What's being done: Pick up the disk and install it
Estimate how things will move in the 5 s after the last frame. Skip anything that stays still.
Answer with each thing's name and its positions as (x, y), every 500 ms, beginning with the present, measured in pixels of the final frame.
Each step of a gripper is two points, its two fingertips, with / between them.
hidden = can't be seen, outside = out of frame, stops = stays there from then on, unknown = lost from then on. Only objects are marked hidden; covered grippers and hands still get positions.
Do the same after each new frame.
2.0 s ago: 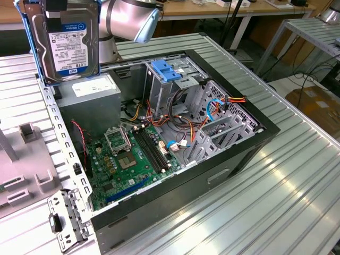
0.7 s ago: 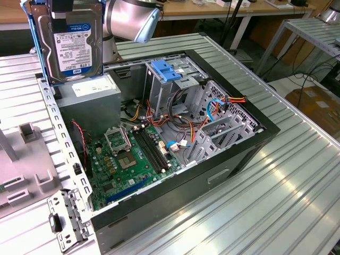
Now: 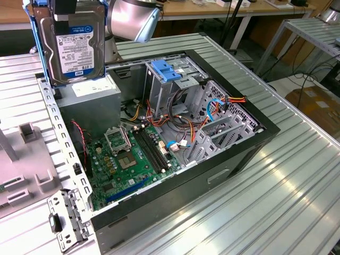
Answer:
hard disk in blue caddy: (72, 45) (72, 46) (73, 46) (74, 47) (74, 48) (75, 49) (76, 50) (77, 51) (78, 52) (89, 59) (105, 67)
gripper: (64, 33)/(70, 42) (64, 33)/(71, 43) (65, 34)/(71, 44) (65, 35)/(72, 44) (66, 36)/(73, 45) (67, 36)/(74, 46) (68, 38)/(75, 47) (69, 38)/(76, 48) (70, 39)/(77, 49) (72, 42)/(79, 52) (98, 54)/(106, 65)

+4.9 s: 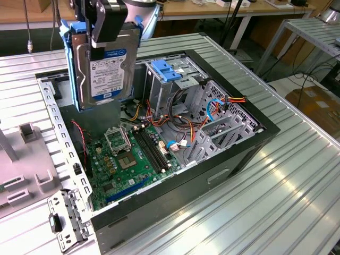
hard disk in blue caddy: (103, 67) (112, 68) (122, 70) (131, 71) (139, 73) (145, 75) (150, 77) (156, 80) (161, 82) (169, 84) (176, 87)
gripper: (90, 54)/(98, 64) (106, 55)/(114, 66) (115, 56)/(123, 66) (123, 57)/(132, 67) (132, 59)/(141, 70) (138, 61)/(147, 71) (144, 62)/(153, 73) (151, 65)/(160, 76) (157, 68)/(167, 78) (163, 70)/(173, 81) (171, 72)/(181, 82)

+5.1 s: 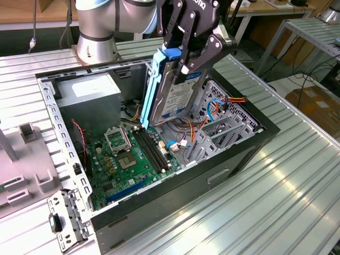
hard disk in blue caddy: (177, 88) (185, 91) (193, 94) (201, 96) (208, 98) (210, 99) (212, 100) (217, 100) (221, 100) (226, 99) (230, 99)
gripper: (172, 72)/(182, 83) (180, 74)/(190, 85) (190, 77)/(200, 88) (197, 80)/(208, 91) (205, 82)/(216, 93) (207, 83)/(218, 94) (210, 83)/(220, 95) (214, 83)/(225, 95) (220, 83)/(230, 94) (226, 82)/(236, 93) (231, 81)/(242, 92)

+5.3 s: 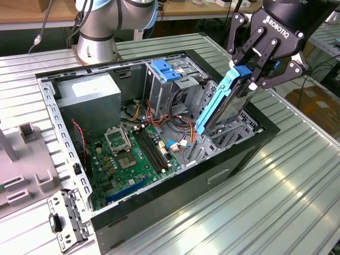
hard disk in blue caddy: (233, 99) (237, 98) (240, 98) (243, 97) (244, 97) (244, 97) (245, 96) (243, 97) (241, 98) (239, 100) (238, 101)
gripper: (234, 81)/(244, 92) (237, 81)/(247, 92) (243, 80)/(253, 91) (247, 79)/(257, 89) (248, 79)/(258, 89) (249, 78)/(259, 89) (248, 79)/(258, 89) (248, 79)/(258, 89) (248, 80)/(258, 90) (246, 81)/(256, 91) (242, 84)/(252, 94)

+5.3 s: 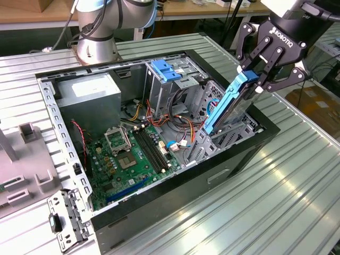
hard disk in blue caddy: (236, 101) (235, 103) (234, 106) (232, 108) (231, 110) (228, 115) (217, 133) (212, 140) stops
gripper: (241, 84)/(250, 94) (238, 86)/(247, 96) (237, 88)/(246, 98) (236, 91)/(245, 100) (235, 93)/(244, 102) (234, 94)/(243, 103) (233, 92)/(245, 105) (236, 95)/(242, 102) (239, 99)/(239, 99) (238, 99)/(239, 99) (239, 102)/(239, 102)

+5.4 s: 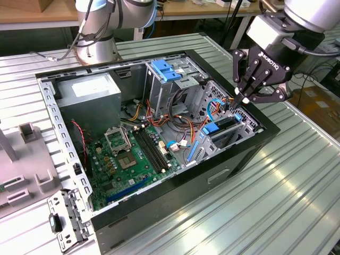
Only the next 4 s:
gripper: (239, 104)/(240, 104) (241, 105)/(241, 105) (243, 106)/(243, 106) (246, 105)/(247, 105) (247, 105)/(247, 105) (247, 105)/(247, 105) (248, 104)/(248, 104) (251, 103)/(251, 103) (253, 100)/(253, 100)

